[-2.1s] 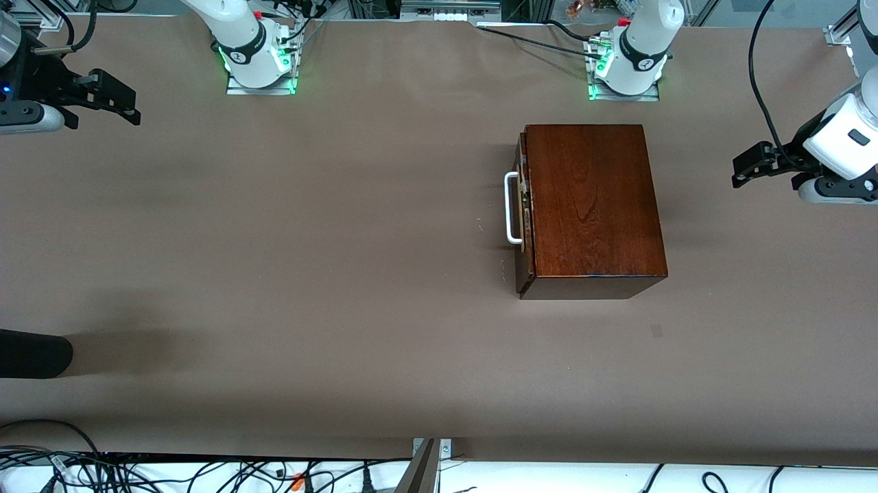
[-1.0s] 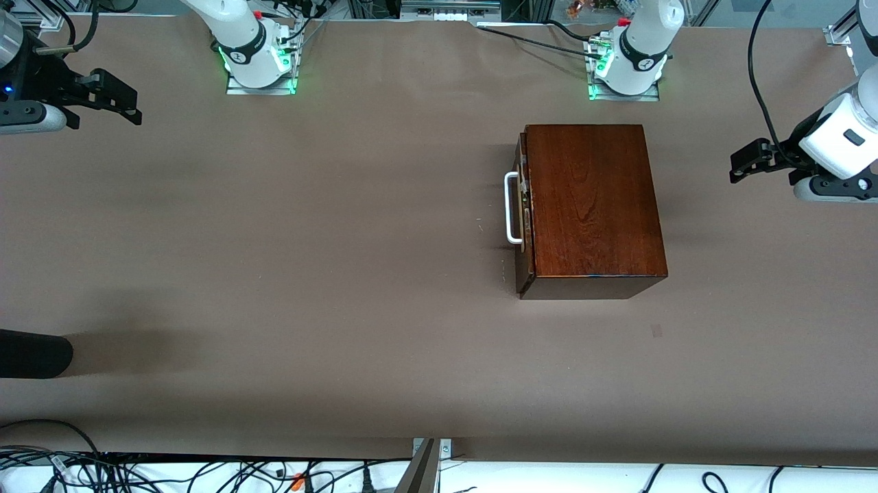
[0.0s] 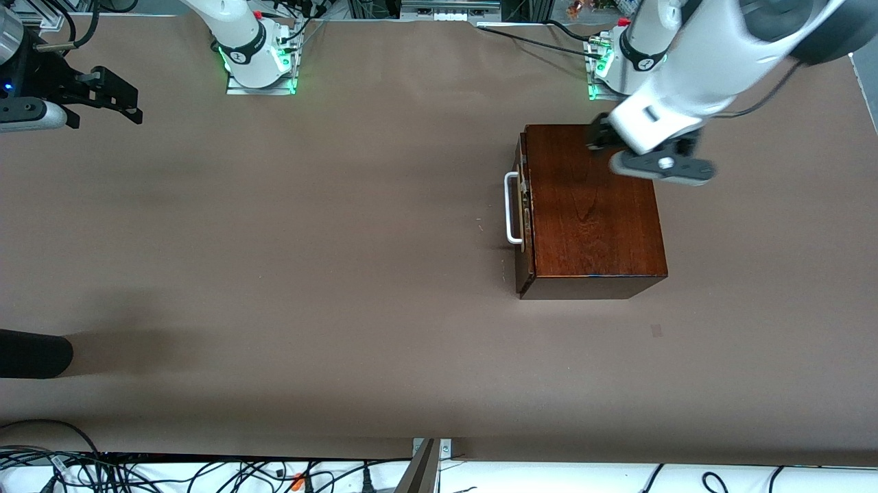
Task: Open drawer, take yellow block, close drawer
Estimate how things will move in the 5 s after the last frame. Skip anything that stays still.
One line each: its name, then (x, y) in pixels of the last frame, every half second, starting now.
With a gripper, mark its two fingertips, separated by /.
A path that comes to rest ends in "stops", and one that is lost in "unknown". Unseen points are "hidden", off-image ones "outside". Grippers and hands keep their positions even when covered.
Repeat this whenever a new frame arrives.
wooden drawer with white handle: (579, 211) (579, 211) (579, 211) (579, 211) (579, 211) (579, 211) (578, 211) (575, 211) (564, 211) (556, 211) (549, 211)
robot's left gripper: (591, 153)/(643, 161) (498, 189)/(544, 195) (476, 188)/(518, 194) (481, 196)/(520, 202) (480, 197)/(518, 202) (479, 199)/(515, 202) (475, 201)/(511, 204) (470, 201)/(507, 203) (457, 201)/(494, 203) (442, 196)/(479, 200) (442, 197)/(479, 200)
robot's right gripper: (80, 123)/(138, 119) (77, 123)/(135, 119) (76, 122)/(134, 119) (76, 122)/(134, 119) (76, 123)/(134, 119) (76, 123)/(133, 119) (76, 123)/(133, 119) (75, 123)/(133, 119) (70, 123)/(129, 120) (61, 125)/(119, 123) (57, 125)/(116, 123)

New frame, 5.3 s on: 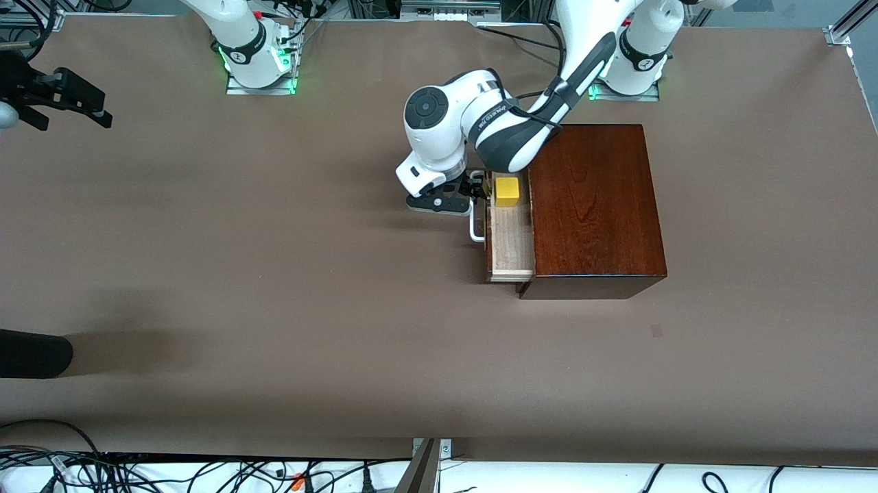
robot's left gripper: (437, 195)/(474, 199) (431, 194)/(468, 198) (431, 182)/(468, 186) (461, 162)/(505, 167) (546, 175)/(598, 184) (638, 176)/(698, 189) (734, 170)/(796, 182) (736, 158)/(792, 168) (734, 158)/(790, 164) (726, 164)/(781, 168) (720, 172)/(775, 177)
robot's right gripper: (49, 125)/(108, 123) (20, 121)/(79, 118) (20, 121)/(80, 117) (24, 122)/(84, 117) (28, 122)/(88, 116) (29, 122)/(89, 114) (25, 122)/(85, 114) (23, 122)/(83, 114) (23, 122)/(83, 114) (26, 122)/(86, 114) (32, 123)/(92, 114)

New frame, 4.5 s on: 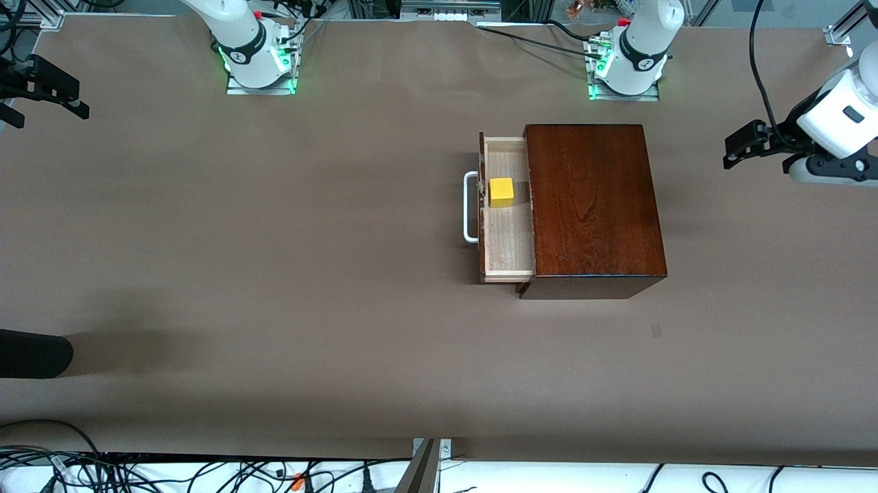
yellow block: (501, 192) (501, 192) (501, 192) (501, 192) (501, 192) (501, 192) (501, 192) (501, 192) (501, 192) (501, 189) (500, 164)
robot's right gripper: (25, 122)/(85, 114) (30, 123)/(90, 114) (163, 137)/(218, 113) (359, 160)/(387, 122) (456, 171)/(464, 133) (499, 168)/(498, 133) (501, 190)/(501, 156) (496, 203)/(496, 169) (496, 205)/(496, 173) (496, 200)/(496, 181) (494, 176)/(496, 155)

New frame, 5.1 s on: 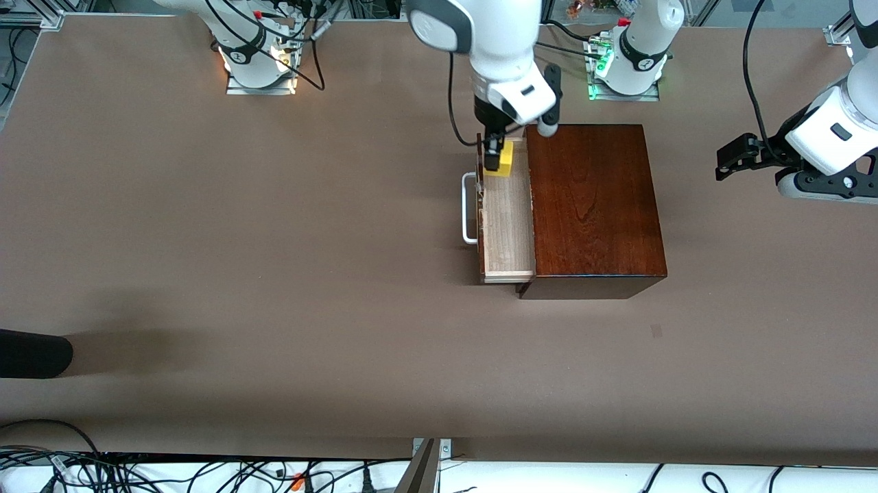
wooden drawer with white handle: (538, 211) (538, 211) (538, 211) (538, 211) (538, 211) (538, 211) (538, 211) (548, 211) (573, 211) stops
yellow block: (499, 159) (406, 187) (271, 249) (216, 263) (239, 251) (248, 247) stops
robot's left gripper: (719, 175)/(775, 179) (717, 175)/(772, 180) (670, 184)/(721, 193) (539, 156)/(579, 183) (458, 166)/(477, 203) (430, 168)/(434, 205) (447, 170)/(446, 206) (467, 172)/(468, 209) (493, 177)/(496, 215) (499, 178)/(502, 216) (500, 176)/(506, 216)
robot's right gripper: (490, 169)/(493, 147) (390, 195)/(408, 172) (239, 256)/(268, 238) (192, 267)/(220, 257) (225, 246)/(249, 243) (234, 243)/(255, 241) (222, 247)/(259, 244) (172, 244)/(215, 243) (105, 194)/(158, 193) (89, 182)/(142, 182) (93, 184)/(146, 185)

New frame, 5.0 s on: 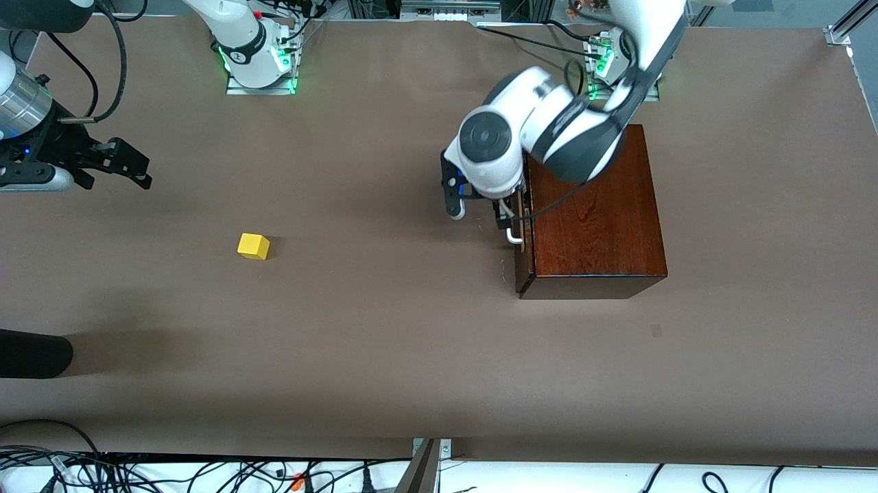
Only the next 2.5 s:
robot's left gripper: (500, 175)/(506, 215) (533, 156)/(558, 198) (616, 193)/(663, 229) (691, 197)/(749, 208) (709, 189)/(764, 193) (721, 191)/(776, 193)

